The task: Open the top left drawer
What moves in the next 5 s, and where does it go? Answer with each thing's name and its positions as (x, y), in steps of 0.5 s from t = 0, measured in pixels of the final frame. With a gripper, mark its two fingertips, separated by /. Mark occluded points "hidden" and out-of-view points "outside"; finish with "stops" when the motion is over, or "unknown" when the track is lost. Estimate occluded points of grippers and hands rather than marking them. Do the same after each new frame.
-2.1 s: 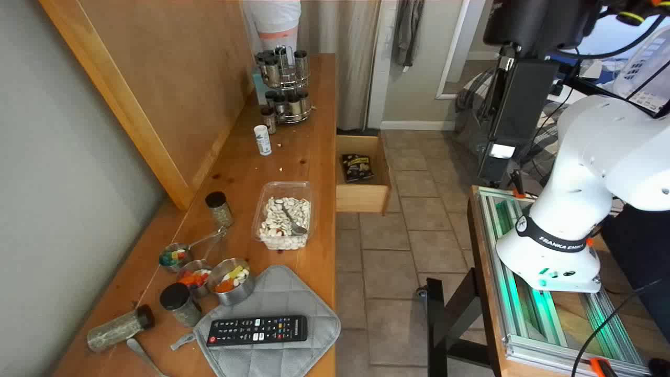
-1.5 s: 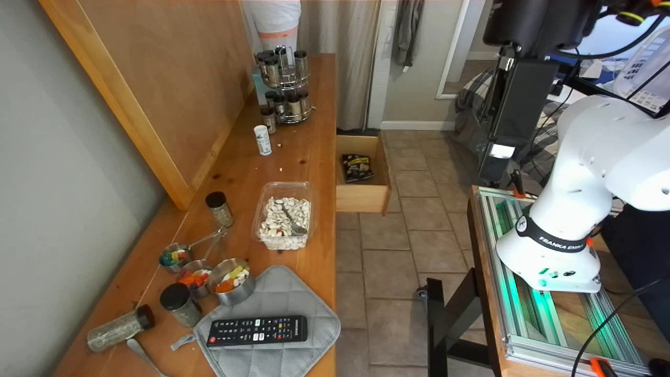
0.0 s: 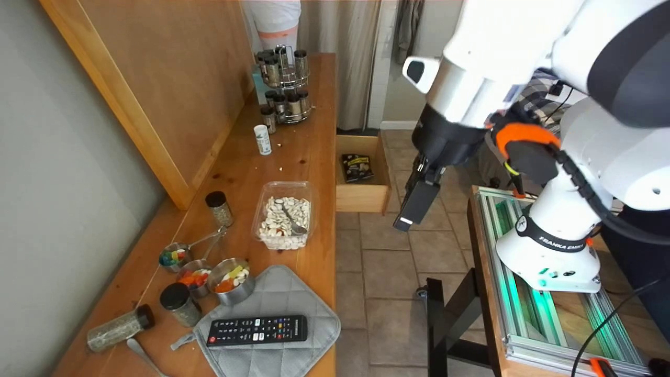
gripper: (409, 189)/(399, 223) (385, 218)/(378, 254) (376, 230)/(369, 264) (378, 236)/(370, 268) (375, 239)/(369, 271) (370, 235)/(370, 267) (363, 241)/(363, 272) (350, 257)/(352, 288) (350, 264)/(351, 294) (350, 261)/(351, 291) (344, 257)/(345, 286)

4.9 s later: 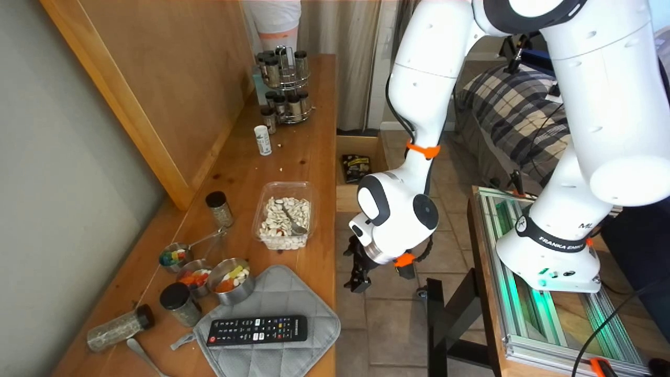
gripper: (346, 257)/(347, 287) (328, 264)/(328, 294) (328, 270)/(327, 300) (334, 266)/(334, 295) (323, 265)/(324, 294) (323, 265)/(323, 292) (323, 268)/(323, 283) (324, 268)/(324, 283) (338, 269)/(339, 284) (364, 270)/(366, 285) (376, 271)/(377, 285)

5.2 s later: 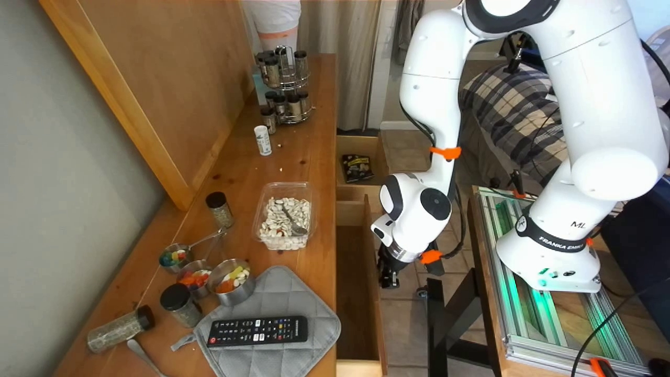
gripper: (378, 271)/(380, 286) (386, 272)/(388, 286) (388, 272)/(390, 286) (388, 271)/(390, 286) (388, 271)/(390, 286) (388, 272)/(390, 286) (388, 272)/(390, 286) (419, 277)/(427, 304) (429, 271)/(436, 300) (421, 249)/(424, 276) (410, 227)/(411, 252)

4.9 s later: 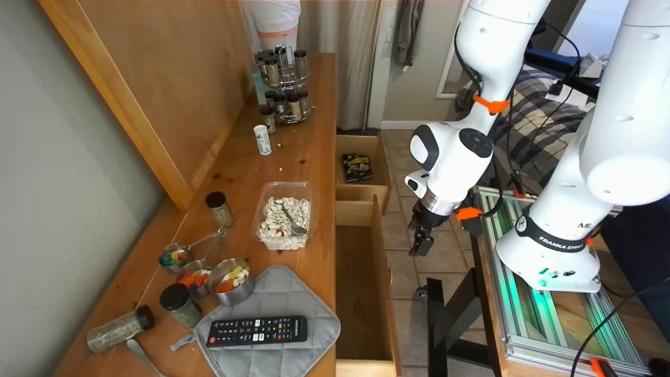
wide empty wooden drawer: (351, 285) (351, 285) (351, 285) (351, 285) (351, 285) (351, 285) (354, 285) (354, 285) (355, 285) (358, 286) (367, 287)
gripper: (412, 230)/(413, 255) (396, 215)/(398, 242) (375, 219)/(381, 247) (366, 240)/(372, 270) (372, 250)/(377, 278) (372, 253)/(376, 279) (377, 255)/(382, 280) (377, 255)/(382, 280) (377, 260)/(383, 287) (378, 264)/(385, 291) (392, 265)/(400, 292)

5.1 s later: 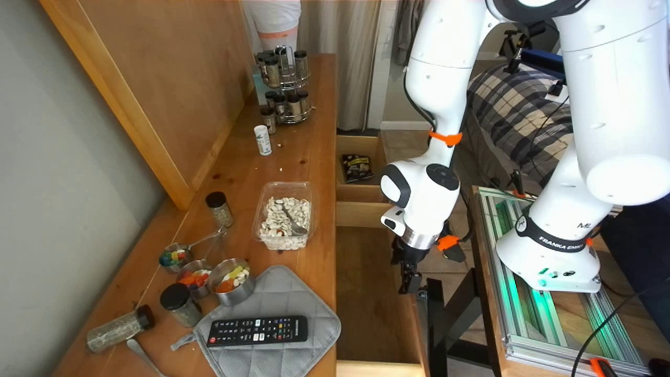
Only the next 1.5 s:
gripper: (395, 266)/(403, 293) (398, 266)/(405, 292) (399, 251)/(404, 277) (418, 232)/(423, 257)

